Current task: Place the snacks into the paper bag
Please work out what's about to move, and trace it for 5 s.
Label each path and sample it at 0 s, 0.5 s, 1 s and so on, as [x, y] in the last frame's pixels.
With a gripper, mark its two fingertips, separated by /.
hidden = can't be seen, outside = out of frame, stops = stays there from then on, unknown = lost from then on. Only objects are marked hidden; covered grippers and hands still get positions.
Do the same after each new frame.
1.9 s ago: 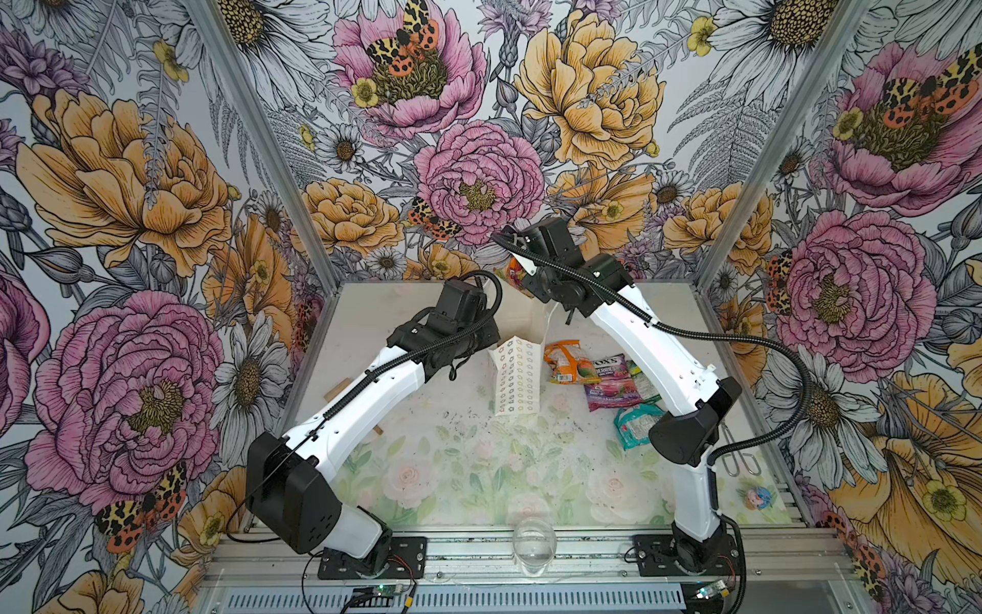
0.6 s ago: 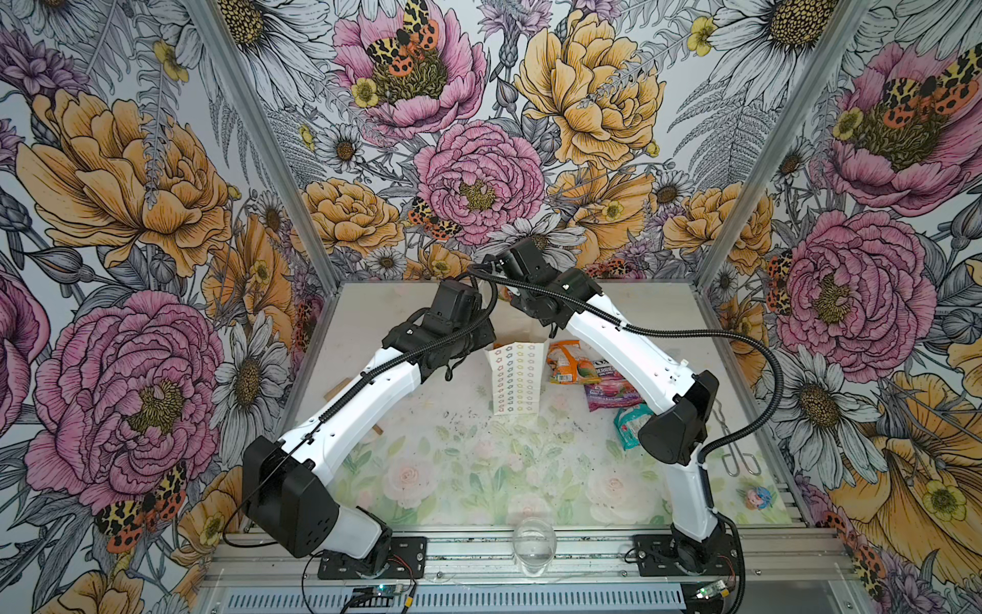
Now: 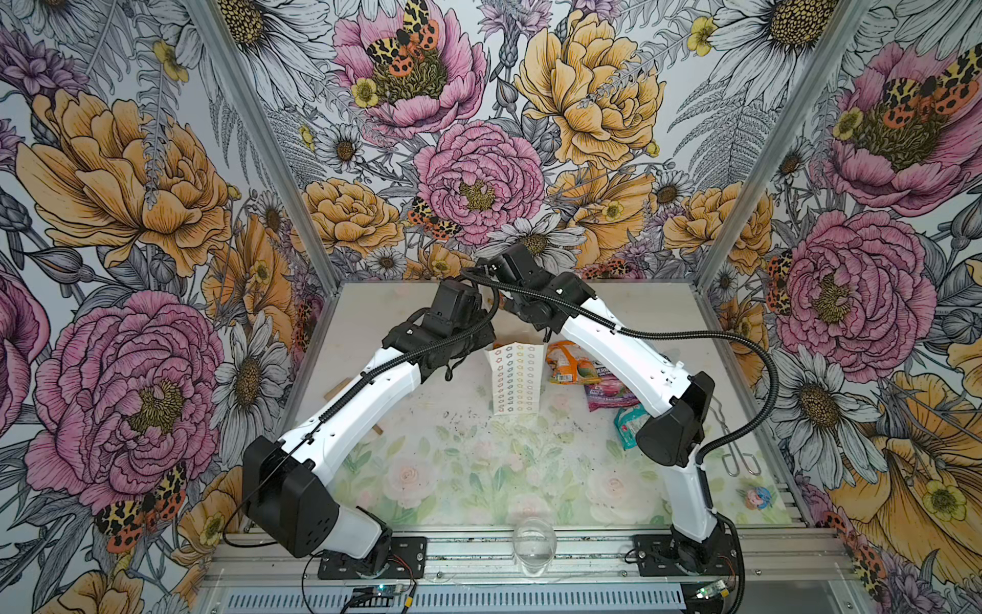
teal snack packet: [646, 425] [646, 425] [646, 425] [646, 425] [646, 425] [646, 425] [646, 425] [644, 425] [642, 425] [640, 411] [638, 394]
robot's right gripper: [526, 287]/[531, 278] [522, 292]/[531, 278] [531, 290]/[547, 273] [586, 302]/[612, 283] [638, 318]/[690, 317] [640, 373]/[680, 394] [640, 413]/[675, 442] [633, 418]/[665, 448] [628, 411]/[658, 439] [632, 417]/[646, 431] [634, 417]/[640, 424]

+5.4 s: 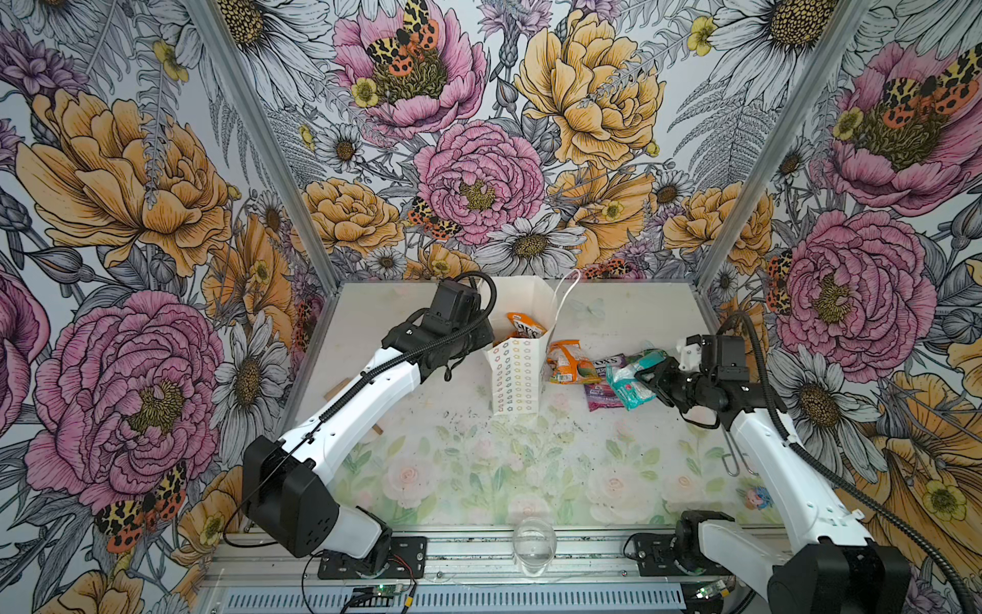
teal snack packet: [637, 381] [621, 267] [571, 210] [543, 221] [534, 240] [528, 281] [524, 277] [521, 274] [521, 274] [522, 282] [522, 299]
robot's right gripper: [636, 376]/[642, 382] [621, 264]/[628, 266] [572, 208]/[580, 208] [545, 216]/[553, 215] [532, 237]/[540, 233] [525, 278]/[532, 273] [517, 290]/[523, 284] [513, 278]/[519, 271] [518, 265]/[526, 259] [516, 283]/[523, 277] [515, 305]/[522, 299]

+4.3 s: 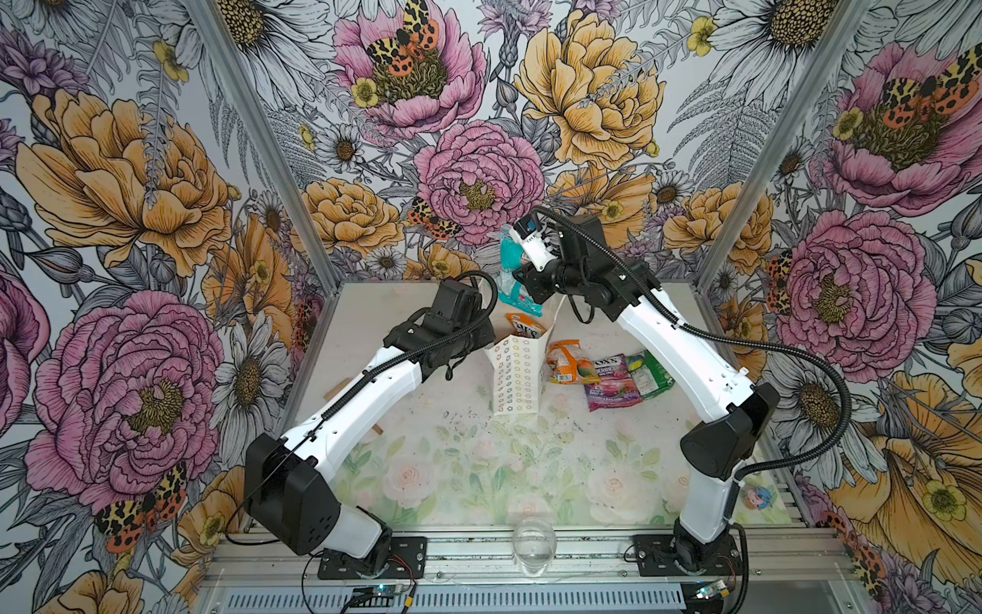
teal snack packet: [522, 275] [522, 292] [522, 310] [522, 317] [521, 320] [517, 325] [512, 332] hidden hidden hidden hidden
robot's right gripper: [516, 273]/[523, 268] [516, 297]/[523, 291] [515, 312]/[521, 306] [516, 322]/[522, 316] [513, 329]/[519, 323] [512, 329]/[521, 319] [512, 330]/[525, 317] [515, 315]/[530, 300] [537, 295]/[561, 273] [587, 290]/[627, 274] [631, 309]/[671, 316]

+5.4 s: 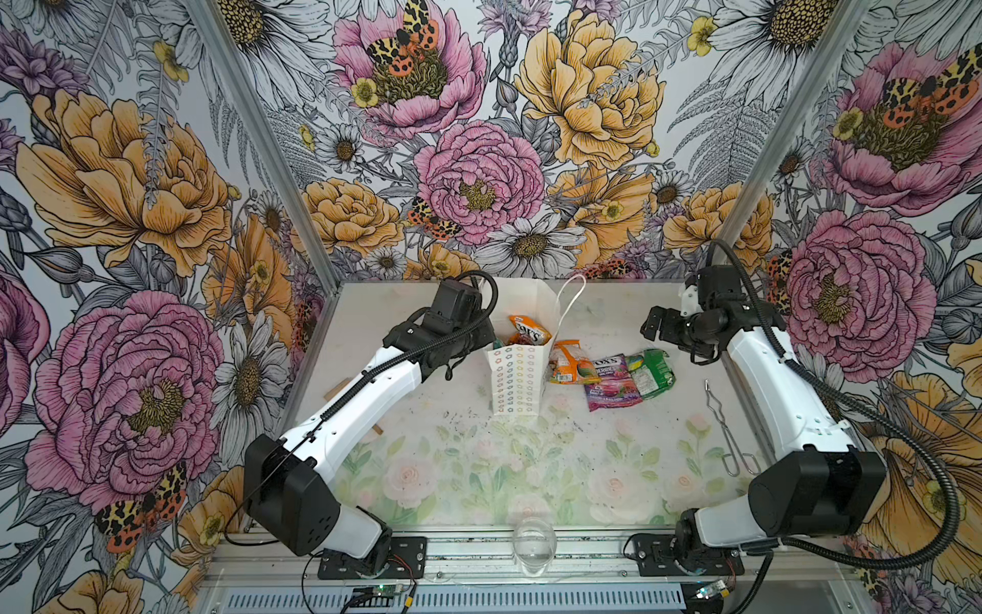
green snack packet: [649, 375] [649, 375] [649, 375] [649, 375] [648, 375] [650, 374] [655, 342] [643, 271] [593, 231] [536, 234] [524, 268]
robot's right gripper: [643, 330]/[682, 343] [643, 357]/[680, 368] [639, 365]/[673, 373] [634, 369]/[668, 376] [636, 375]/[664, 379] [647, 375]/[654, 375] [652, 343]/[659, 344] [638, 260]/[645, 263] [590, 219]/[596, 221] [527, 231]/[533, 233] [520, 270]/[526, 272]

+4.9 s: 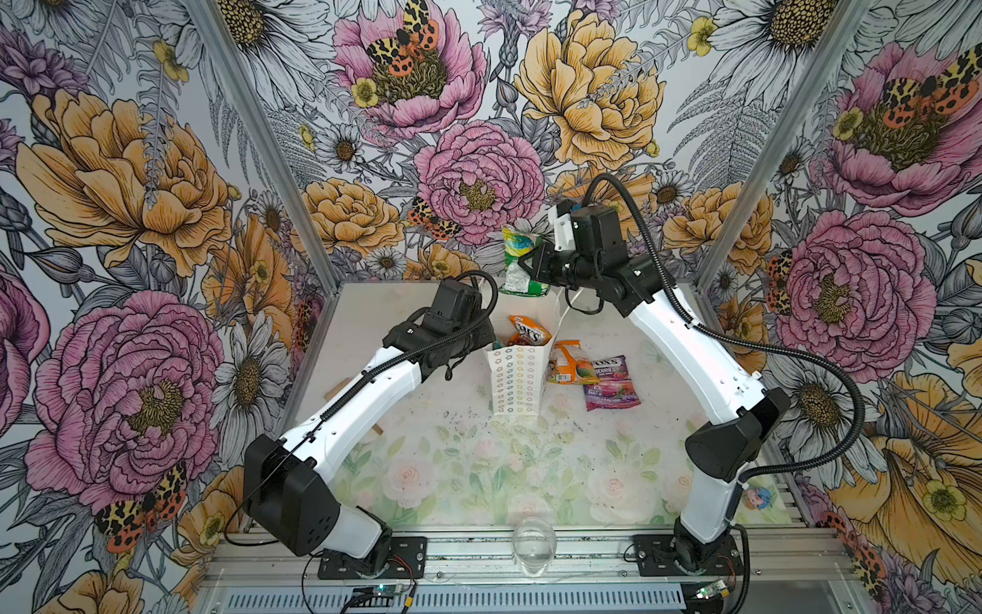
green snack packet: [525, 262] [523, 292] [523, 309] [522, 322] [521, 327] [519, 339] hidden hidden hidden hidden hidden
robot's right gripper: [520, 261]/[526, 263] [519, 289]/[525, 290] [518, 311]/[524, 312] [516, 321]/[523, 322] [516, 328]/[524, 330] [515, 325]/[528, 327] [515, 325]/[529, 327] [520, 307]/[538, 308] [548, 296]/[571, 296] [619, 293]/[651, 298] [635, 310]/[671, 319]

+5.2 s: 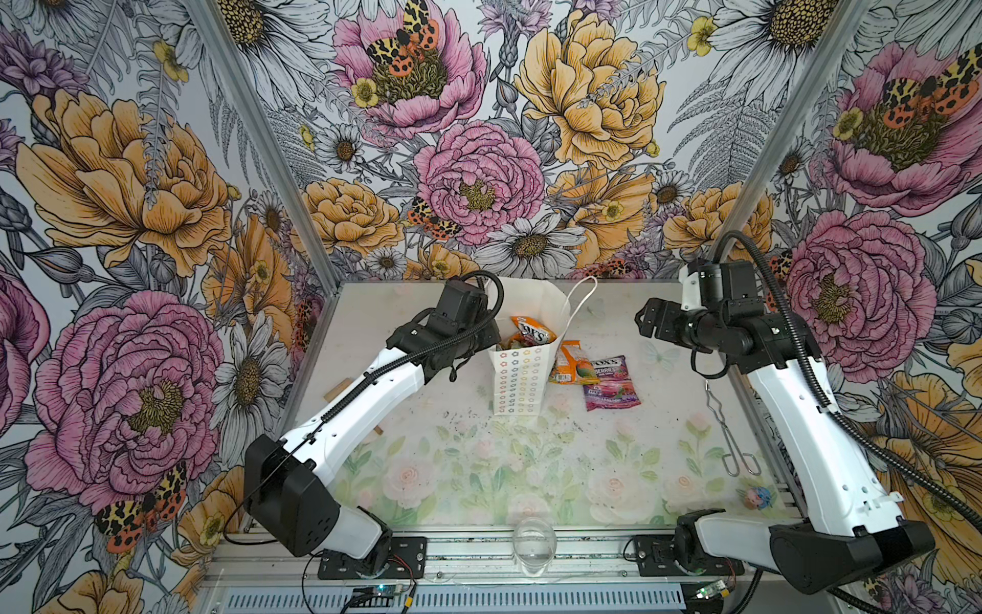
robot's right gripper: [638, 317]/[678, 328] [632, 341]/[674, 354] [616, 368]/[655, 381] [609, 379]/[647, 389] [594, 383]/[631, 389] [594, 384]/[629, 388] [596, 384]/[626, 387] [595, 395]/[629, 396] [596, 396]/[628, 397] [606, 399]/[623, 399] [617, 401]/[622, 401]

